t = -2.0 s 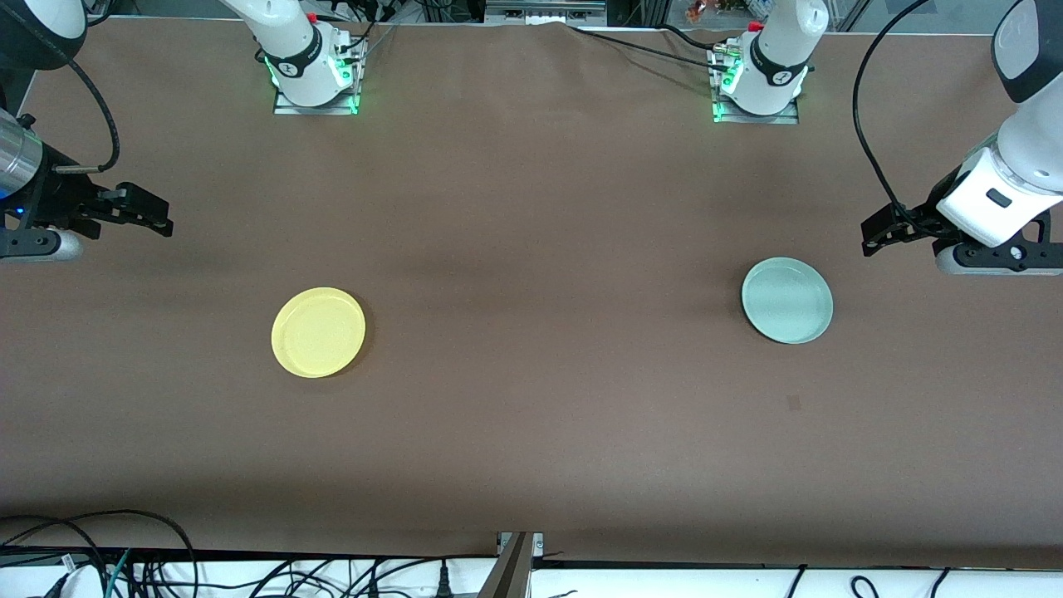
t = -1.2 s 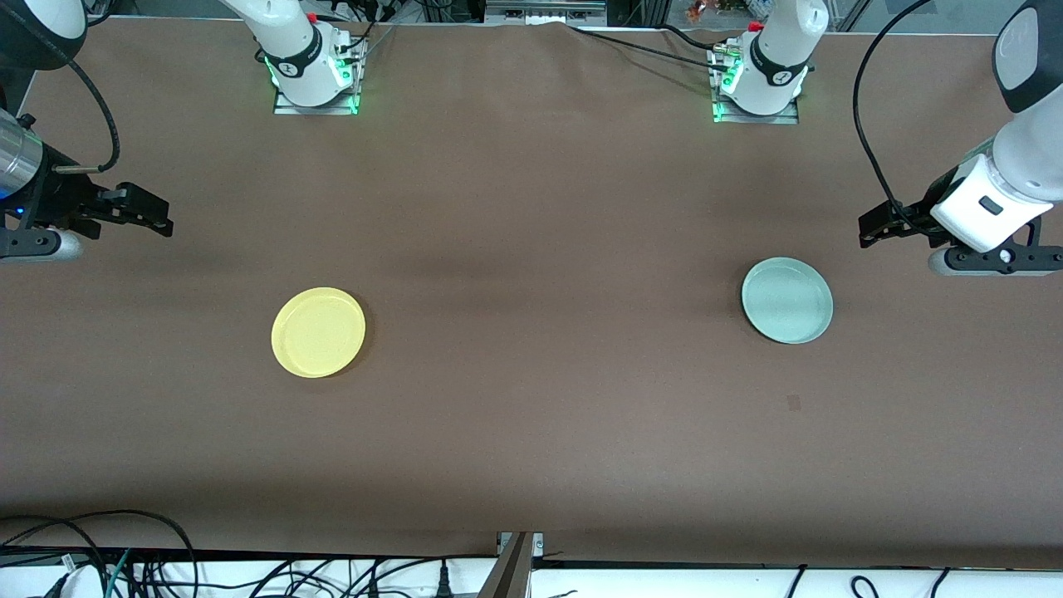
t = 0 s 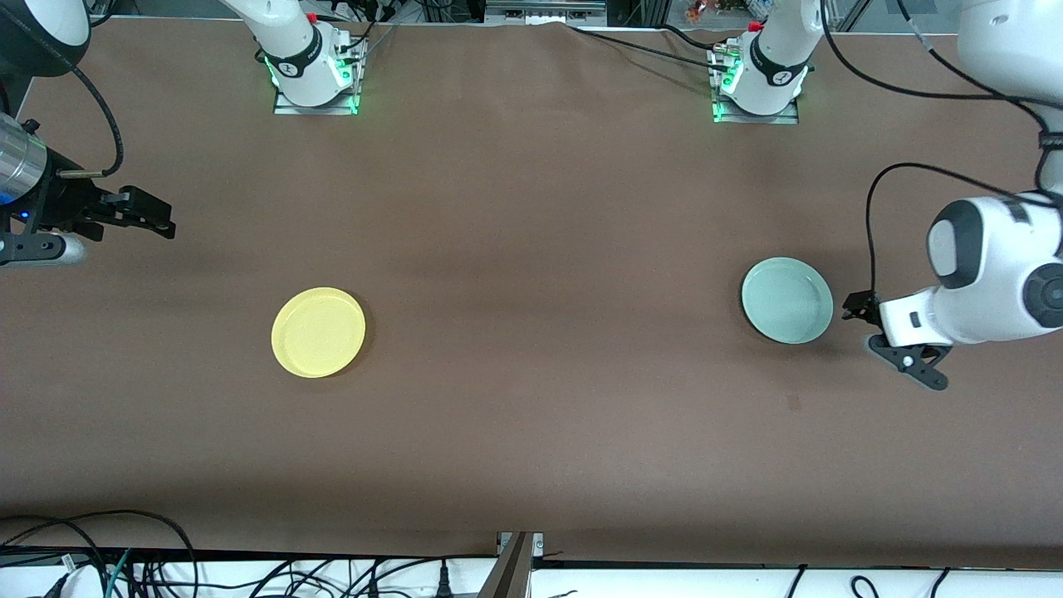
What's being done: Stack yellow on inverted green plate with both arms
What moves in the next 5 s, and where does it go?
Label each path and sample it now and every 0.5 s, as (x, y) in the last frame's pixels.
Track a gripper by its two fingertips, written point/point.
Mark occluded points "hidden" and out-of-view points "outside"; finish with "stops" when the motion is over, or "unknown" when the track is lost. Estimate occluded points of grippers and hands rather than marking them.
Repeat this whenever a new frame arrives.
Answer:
green plate: (787, 301) (787, 301) (787, 301) (788, 305) (781, 308) (752, 299) (700, 284) (642, 288) (611, 282) (582, 270) (566, 279)
robot's left gripper: (848, 315)/(891, 343) (814, 313)/(849, 341) (813, 316)/(835, 336) (822, 327)/(824, 329) (822, 339)/(823, 340) (787, 330)/(788, 332) (726, 308)/(727, 309) (656, 291)/(657, 292) (635, 277)/(636, 277) (582, 264)/(594, 266) (502, 272)/(545, 279)

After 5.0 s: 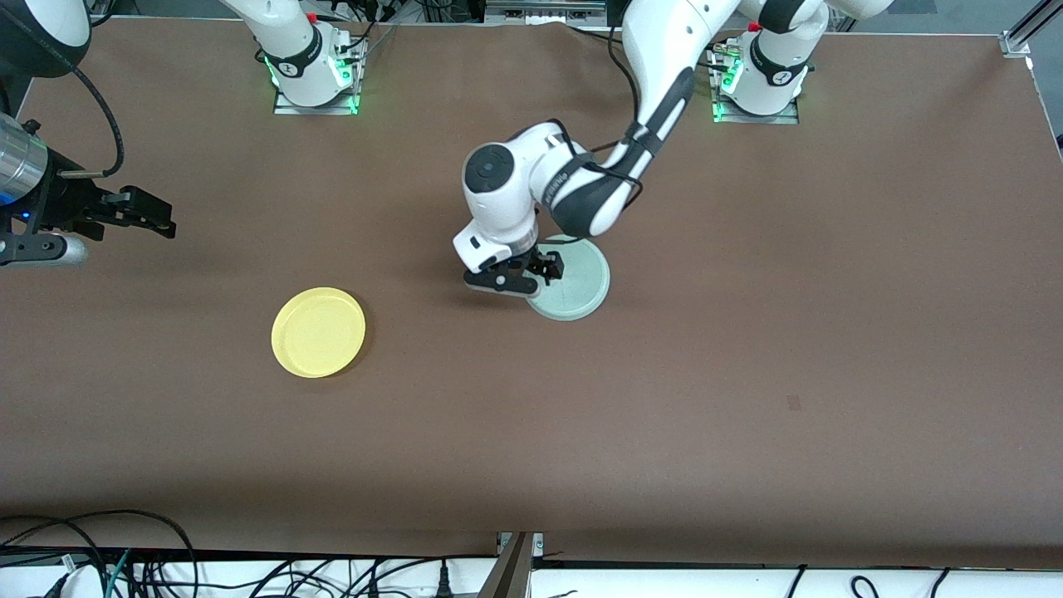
robot's left gripper: (502, 272)/(546, 279) (548, 308)/(597, 311) (696, 314)/(754, 327) (824, 312)/(892, 321) (876, 281)/(944, 286) (898, 260)/(966, 262) (894, 254)/(961, 256) (889, 252)/(957, 255) (881, 245)/(950, 249) stops
robot's right gripper: (104, 234)/(170, 232) (120, 242)/(183, 240) (175, 291)/(230, 289) (217, 316)/(265, 313) (240, 336)/(283, 332) (252, 337)/(285, 335) (255, 334)/(282, 331) (260, 332)/(280, 331) (270, 331)/(273, 330) stops

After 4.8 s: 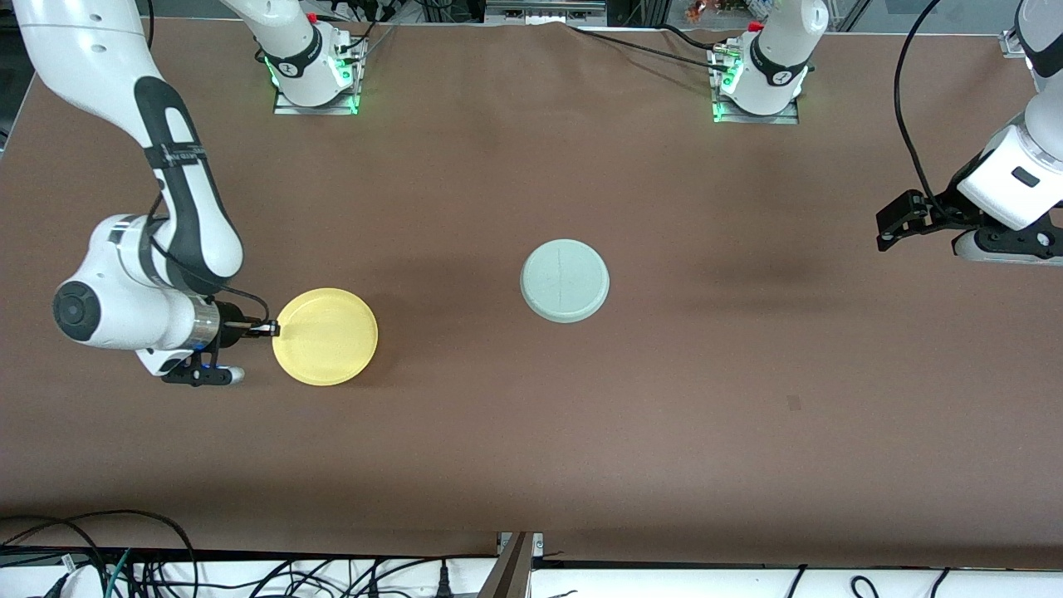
yellow plate: (324, 336) (368, 314) (474, 290) (515, 277) (554, 265) (563, 266) stops
robot's right gripper: (274, 330)/(276, 330) (313, 310)/(314, 310) (422, 284)/(423, 284) (491, 265)/(492, 265) (511, 252)/(512, 252) (519, 255)/(520, 256) (518, 254)/(529, 256) (487, 257)/(527, 267) (401, 275)/(446, 289) (314, 248)/(364, 267) (250, 235)/(302, 253)

